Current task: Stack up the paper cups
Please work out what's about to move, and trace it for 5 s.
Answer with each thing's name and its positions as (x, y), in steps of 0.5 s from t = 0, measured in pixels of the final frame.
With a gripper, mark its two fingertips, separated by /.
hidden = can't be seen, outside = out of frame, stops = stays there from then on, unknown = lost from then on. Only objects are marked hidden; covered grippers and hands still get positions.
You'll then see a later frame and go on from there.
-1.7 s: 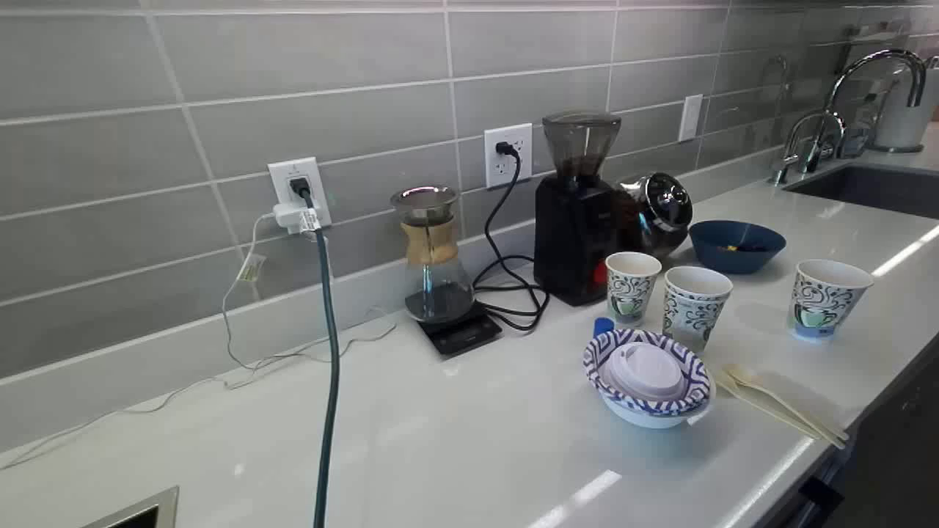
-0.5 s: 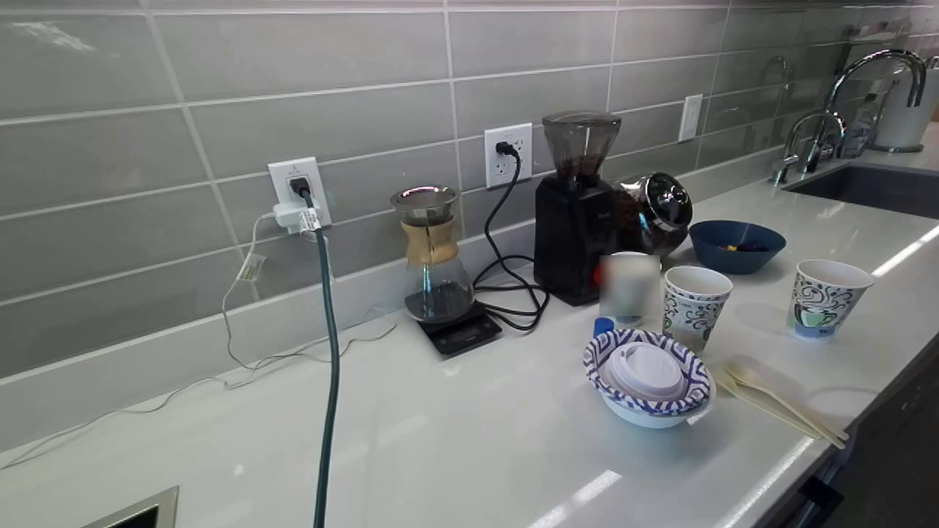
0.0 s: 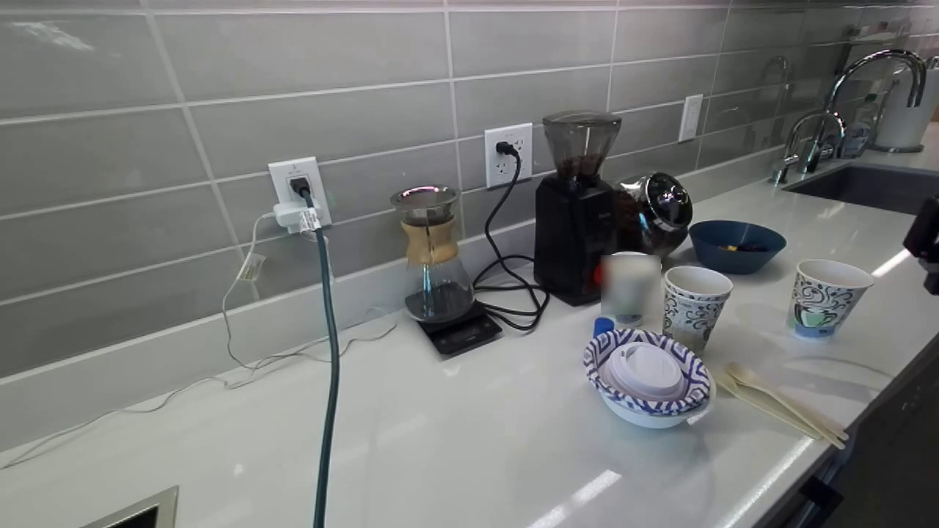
patterned paper cup: (825, 299) (825, 299) (825, 299) (823, 300) (804, 279) (772, 238) (742, 213) (723, 232) (718, 246) (715, 243) (712, 238)
gripper: outside/(937, 291) outside/(866, 258) (905, 297)/(832, 273) (880, 307)/(848, 294) (847, 292)/(844, 291) (821, 239)/(818, 238) (778, 200)/(775, 200) (760, 226)/(757, 225) (754, 237)/(751, 236) (751, 233)/(748, 232) (747, 231)/(744, 230)

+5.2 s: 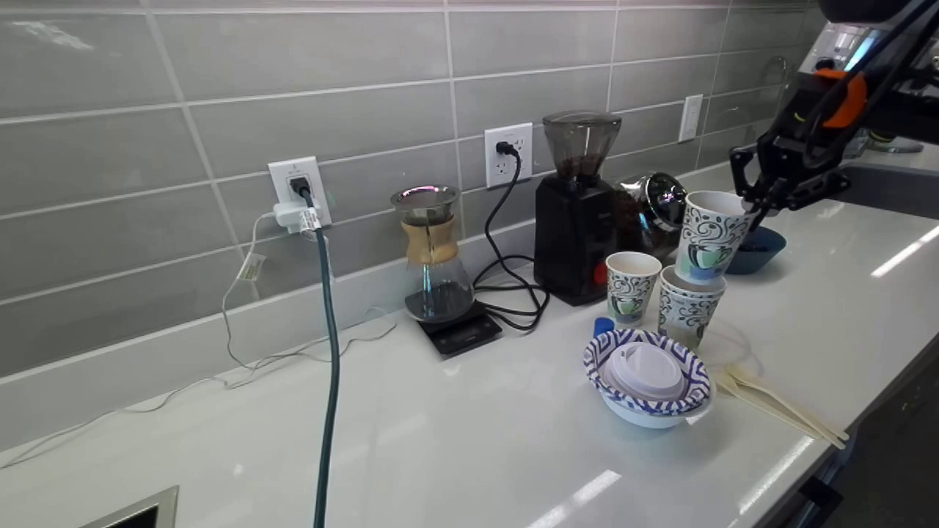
patterned paper cup: (712, 236) (714, 239) (706, 259) (697, 280) (690, 298) stops
patterned paper cup: (631, 286) (631, 286) (631, 286) (631, 286) (631, 286) (631, 286) (631, 286) (638, 281) (660, 249) (684, 216) (701, 211)
gripper: (748, 229)/(745, 229) (751, 230)/(749, 229) (749, 246)/(726, 239) (758, 217)/(704, 213) (722, 234)/(669, 238) (694, 251)/(649, 255) (667, 269)/(649, 271) (661, 265)/(660, 265) (687, 212)/(685, 212) (721, 178)/(719, 178) (737, 193)/(735, 193)

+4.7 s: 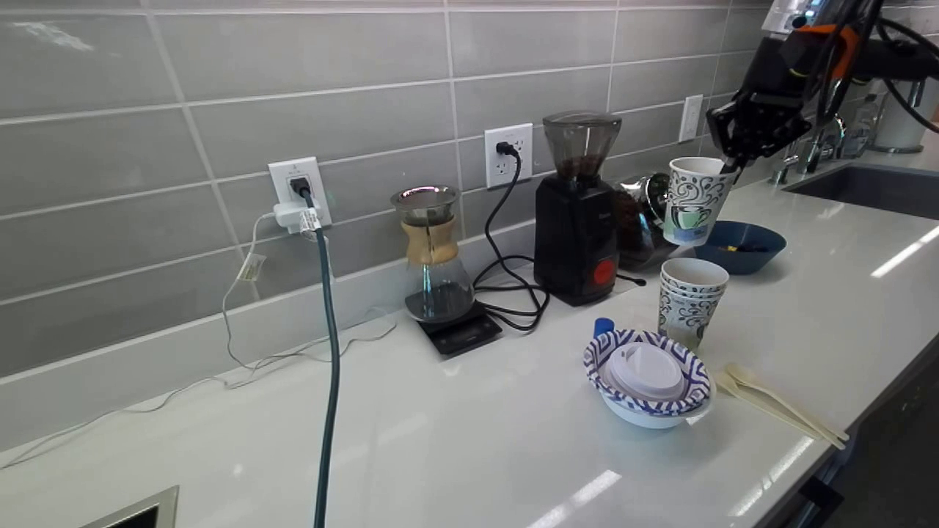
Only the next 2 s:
patterned paper cup: (695, 201) (706, 220) (712, 233) (703, 245) (698, 274)
gripper: (728, 182)/(727, 182) (745, 201)/(743, 201) (746, 216)/(744, 216) (739, 213)/(737, 213) (759, 203)/(730, 202)

